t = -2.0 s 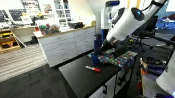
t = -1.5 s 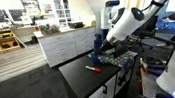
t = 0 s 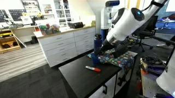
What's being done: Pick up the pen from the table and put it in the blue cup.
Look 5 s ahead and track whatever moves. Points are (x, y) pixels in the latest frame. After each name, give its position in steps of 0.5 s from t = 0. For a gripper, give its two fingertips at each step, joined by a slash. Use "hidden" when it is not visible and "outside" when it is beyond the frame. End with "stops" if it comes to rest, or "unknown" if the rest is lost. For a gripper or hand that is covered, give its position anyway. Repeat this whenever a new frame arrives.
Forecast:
black two-finger robot gripper: (95, 56)/(96, 52) (95, 56)/(97, 52) (95, 57)/(97, 53) (94, 57)/(97, 53) (94, 57)/(97, 53) (94, 58)/(97, 54) (94, 59)/(97, 55) (94, 60)/(98, 56) (94, 61)/(99, 56) (94, 62)/(100, 57) (94, 66)/(101, 59)

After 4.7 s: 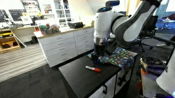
white marker pen with orange-red cap: (93, 69) (93, 69) (93, 69) (93, 69) (93, 69) (93, 69) (93, 69) (93, 69) (93, 69) (91, 67) (91, 61)
black two-finger robot gripper: (94, 62)/(101, 57) (94, 67)/(101, 60) (94, 71)/(101, 64) (96, 74)/(102, 66) (95, 74)/(100, 66) (93, 73)/(98, 66) (93, 72)/(96, 67) (93, 70)/(94, 68) (92, 70)/(93, 68) (92, 68)/(93, 66) (92, 63)/(93, 61)

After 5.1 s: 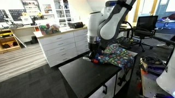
white marker pen with orange-red cap: (91, 60) (91, 56) (92, 53) (92, 48) (99, 43) (104, 43) (105, 44) (103, 46) (102, 46) (101, 48) (101, 48)
black two-finger robot gripper: (92, 62)/(93, 60) (93, 58)/(94, 56) (93, 54)/(94, 52) (93, 49)/(94, 47) (100, 44)/(101, 42) (106, 43)/(106, 42) (107, 44)/(108, 42) (105, 46)/(106, 44) (104, 46)/(105, 44) (102, 47)/(103, 46) (102, 48)/(103, 46)

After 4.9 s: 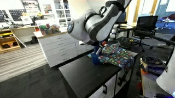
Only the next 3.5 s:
white marker pen with orange-red cap: (101, 48) (99, 48) (98, 49) (97, 51) hidden hidden hidden hidden
black two-finger robot gripper: (102, 48)/(103, 46) (100, 48)/(101, 46) (98, 48)/(99, 47) (97, 51)/(98, 50) (96, 54)/(98, 52) (94, 53)/(98, 51) (92, 53)/(98, 50) (91, 53)/(98, 50)

